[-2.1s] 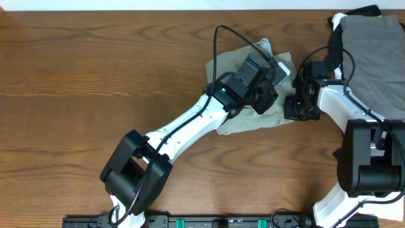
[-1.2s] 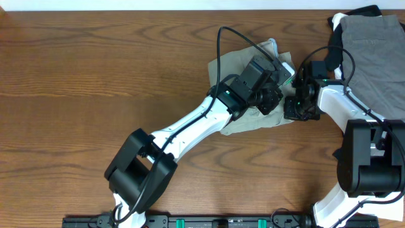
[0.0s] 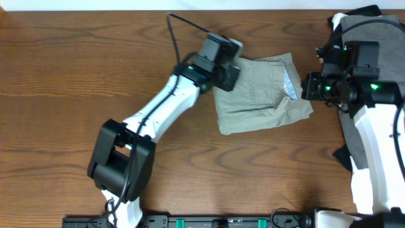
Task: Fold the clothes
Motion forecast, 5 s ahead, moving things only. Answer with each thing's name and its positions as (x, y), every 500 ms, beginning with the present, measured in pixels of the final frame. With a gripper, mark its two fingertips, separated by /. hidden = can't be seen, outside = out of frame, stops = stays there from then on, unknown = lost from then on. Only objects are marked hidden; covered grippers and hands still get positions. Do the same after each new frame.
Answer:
robot's left gripper: (224, 67)/(238, 74) (220, 65)/(234, 71) (222, 72)/(235, 78) (223, 70)/(236, 76) (224, 68)/(237, 74) (224, 66)/(233, 71) (219, 79)/(228, 83) (213, 88)/(222, 92) stops
robot's right gripper: (300, 83)/(300, 83) (270, 88)/(270, 88) (280, 111)/(280, 111) (287, 120)/(287, 120) (292, 116)/(292, 116) (290, 62)/(290, 62) (282, 64)/(282, 64) (291, 65)/(293, 65) (290, 107)/(292, 107) (293, 123)/(294, 123) (295, 107)/(295, 107)

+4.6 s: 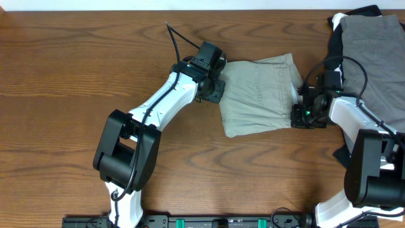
robot's left gripper: (212, 90)/(221, 93) (211, 89)/(220, 92) (211, 89)/(220, 92) (231, 63)/(231, 63) (253, 74)/(253, 74) (256, 77)/(258, 78) (261, 59)/(262, 60) (254, 64)/(256, 65) (254, 57)/(257, 58) (238, 105)/(240, 106) (238, 108)/(240, 110)
robot's right gripper: (294, 123)/(294, 123) (293, 103)/(293, 103) (290, 117)/(290, 117) (289, 116)/(289, 116) (288, 115)/(288, 115) (288, 115)/(288, 115) (288, 115)/(288, 115) (285, 111)/(285, 111) (291, 54)/(291, 54) (278, 69)/(278, 69) (275, 69)/(275, 69)

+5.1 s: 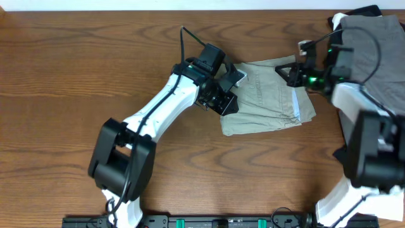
robot's left gripper: (237, 109)/(240, 110) (242, 113)/(244, 115) (241, 125)/(243, 126) (240, 106)/(243, 108) (237, 114)/(240, 116) (237, 122)/(240, 124) (236, 76)/(241, 79) (229, 70)/(234, 73) (219, 51)/(224, 53) (215, 79)/(221, 80) (238, 121)/(240, 122)
robot's right gripper: (276, 69)/(276, 69) (274, 110)/(274, 110) (278, 117)/(278, 117) (284, 106)/(284, 106) (289, 119)/(289, 119) (289, 126)/(289, 126) (291, 85)/(291, 85) (278, 95)/(278, 95) (288, 69)/(292, 70) (332, 62)/(364, 70) (333, 62)/(365, 70)

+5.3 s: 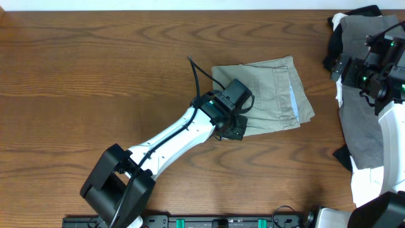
khaki shorts: (260, 98) (260, 98) (259, 95) (252, 87) (252, 87) (251, 87) (246, 87) (236, 89) (227, 90) stops
robot's left gripper: (239, 131)/(239, 131) (242, 136)/(243, 136) (229, 129)/(229, 129) (188, 84)/(189, 83) (211, 82)/(212, 81) (247, 110)/(248, 110) (218, 109)/(219, 108) (165, 85)/(180, 83) (187, 102)/(204, 99) (184, 107)/(202, 103) (189, 106)/(206, 102)

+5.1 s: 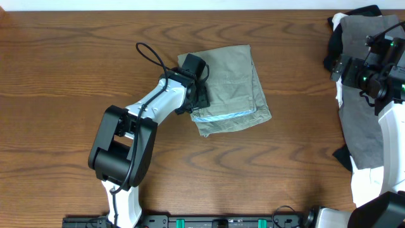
khaki shorts: (225, 90) (225, 91) (225, 91) (212, 89) (167, 79) (134, 77) (120, 76) stops
robot's left gripper: (188, 106)/(206, 102) (190, 109)/(210, 106) (196, 109)/(205, 108) (186, 102)/(186, 102) (127, 78)/(130, 77) (77, 66)/(84, 66) (59, 73)/(73, 71) (97, 80)/(108, 76) (114, 87)/(130, 84) (117, 86)/(134, 88) (116, 92)/(133, 94)

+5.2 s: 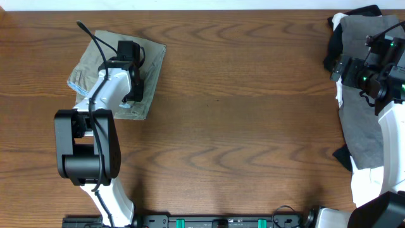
robot's left gripper: (116, 92)/(132, 95) (117, 93)/(133, 95) (123, 96)/(128, 96) (127, 88)/(130, 88) (132, 99)/(137, 99) (133, 89)/(141, 89) (129, 81)/(135, 80) (145, 101)/(149, 99) (141, 83)/(144, 81) (89, 69)/(93, 67) (93, 90)/(96, 88)

